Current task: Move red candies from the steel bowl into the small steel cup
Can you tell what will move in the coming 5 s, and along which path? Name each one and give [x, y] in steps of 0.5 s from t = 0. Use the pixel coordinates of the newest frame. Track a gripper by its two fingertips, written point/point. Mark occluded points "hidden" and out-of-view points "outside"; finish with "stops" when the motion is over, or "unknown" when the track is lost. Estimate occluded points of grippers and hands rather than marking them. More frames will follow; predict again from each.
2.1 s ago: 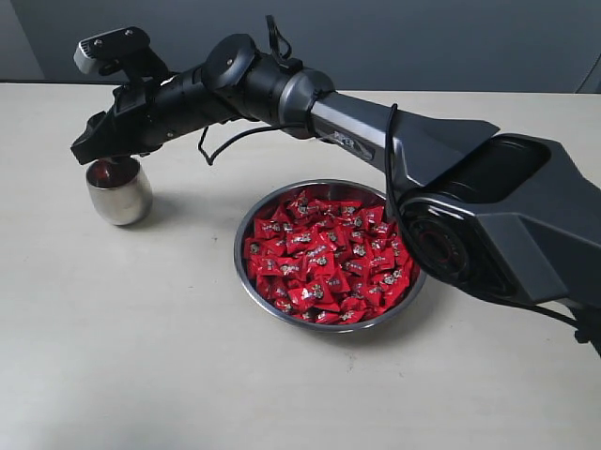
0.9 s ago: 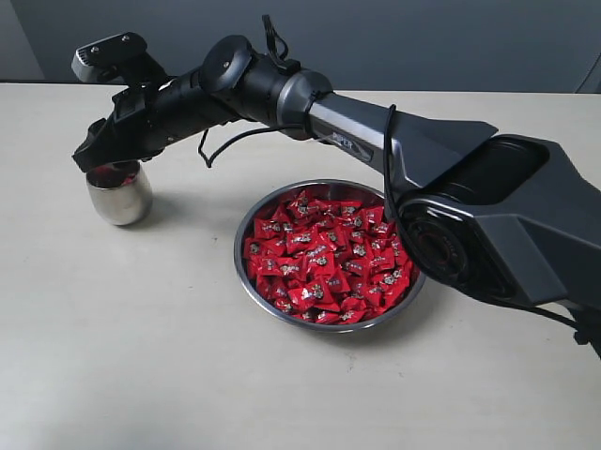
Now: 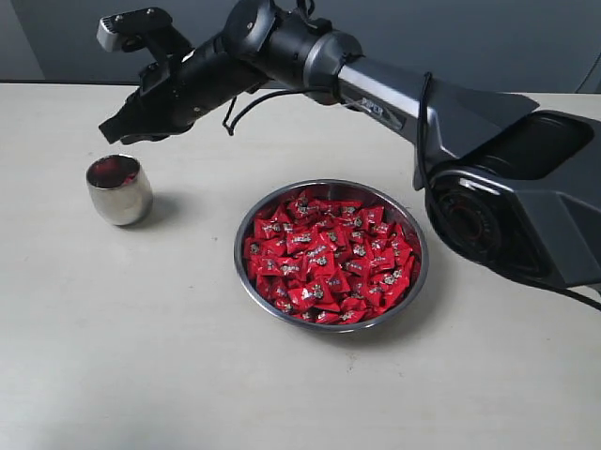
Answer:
robot's right gripper: [117, 135]/[118, 135] [175, 90]/[175, 90] [155, 54]/[155, 54] [205, 66]/[205, 66] [381, 130]/[381, 130] [432, 154]/[433, 154] [395, 171]/[395, 171] [328, 206]/[328, 206] [315, 200]/[315, 200] [357, 187]/[357, 187] [384, 137]/[384, 137]

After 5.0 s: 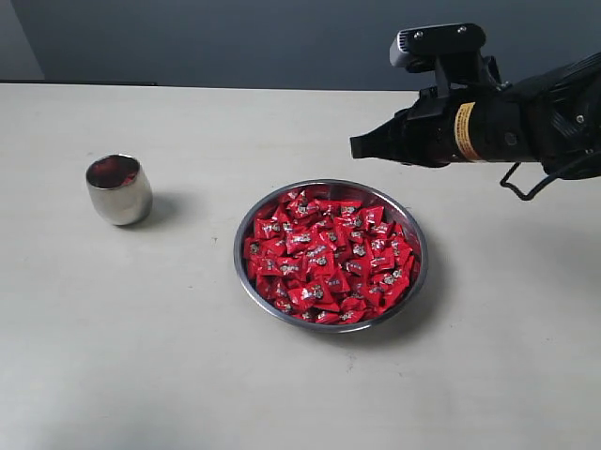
robot's right gripper: [384, 137]/[384, 137] [374, 123]/[375, 123] [423, 87]/[423, 87] [565, 25]/[565, 25] outside [366, 97]/[366, 97] [378, 165]/[378, 165] [352, 218]/[352, 218] [338, 222]/[339, 222] [316, 245]/[337, 241] [309, 237]/[332, 232]

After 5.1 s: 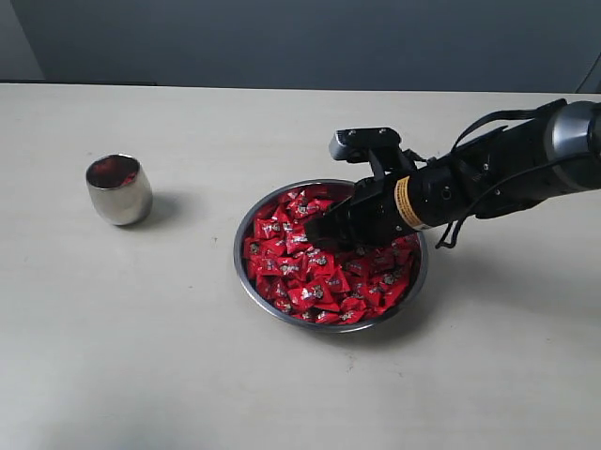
red wrapped candy: hidden hidden [314, 245] [311, 217] [306, 172] [301, 127] [244, 99] [158, 110] [117, 136] [106, 158] [105, 177]
robot's right gripper: [310, 239]/[333, 235] [303, 243]/[326, 239] [309, 246]/[316, 245] [310, 229]/[310, 229] [324, 184]/[324, 184] [339, 102]/[340, 102] [255, 84]/[256, 83] [146, 88]/[147, 88] [104, 122]/[104, 122] [101, 131]/[102, 130] [96, 150]/[97, 149]

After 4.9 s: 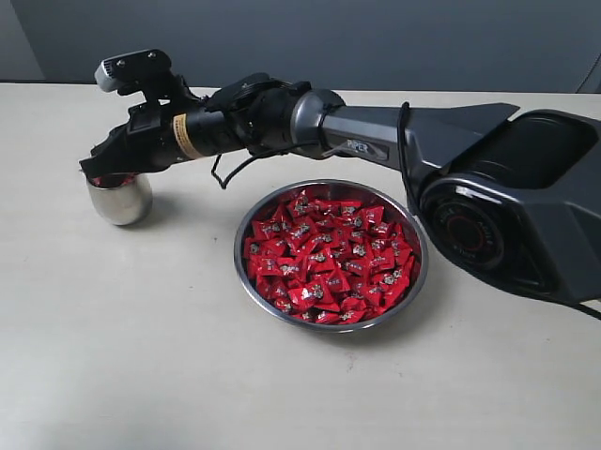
robot's right gripper: [92, 153]/[93, 153] [87, 153]/[107, 145] [71, 122]/[104, 112] [120, 30]/[121, 30] [278, 65]/[278, 65] [417, 116]/[417, 116] [355, 190]/[355, 190] [318, 174]/[318, 174] [305, 187]/[305, 187] [353, 179]/[353, 179] [360, 195]/[360, 195]

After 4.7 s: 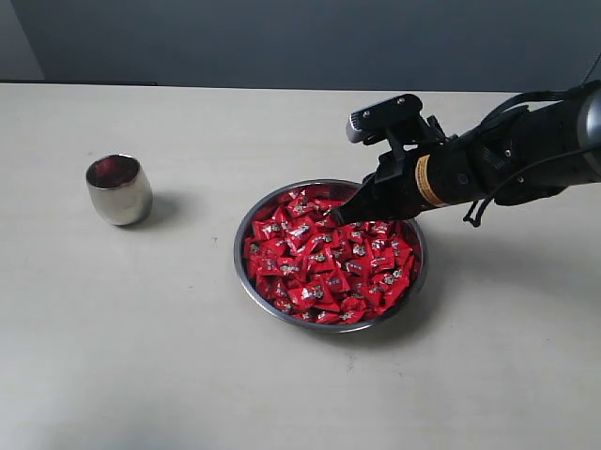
red wrapped candy: [327, 223] [327, 223] [327, 223] [327, 223] hidden hidden hidden hidden hidden [328, 200] [328, 148]
robot's right gripper: [357, 202]/[357, 202] [357, 188]/[359, 187] [350, 203]/[370, 194] [344, 214]/[363, 206] [340, 226]/[358, 219] [338, 227]/[357, 220] [330, 232]/[349, 227] [328, 233]/[346, 228] [331, 226]/[343, 223] [336, 189]/[348, 186] [337, 136]/[351, 133]

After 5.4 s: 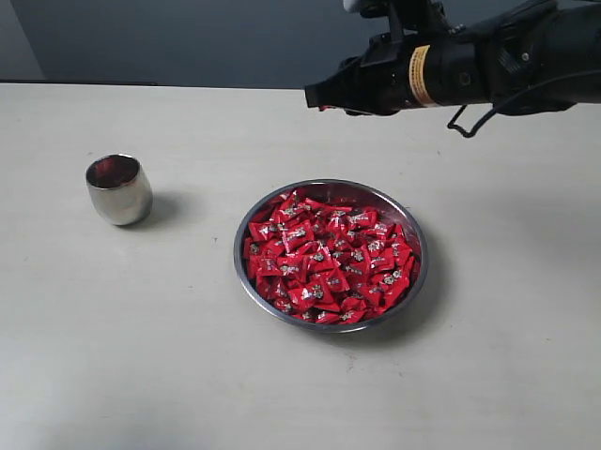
red wrapped candy: [328, 106] [190, 92] [137, 114] [107, 141] [101, 160] [100, 162] [105, 172] [110, 181] stops
robot's right gripper: [325, 90]/[339, 88] [178, 77]/[192, 76] [104, 105]/[118, 104] [91, 126]/[106, 125] [88, 145]/[103, 143] [83, 144]/[112, 140] [87, 142]/[112, 139] [115, 73]/[115, 73] [267, 75]/[267, 75] [348, 130]/[349, 130] [510, 49]/[510, 49]

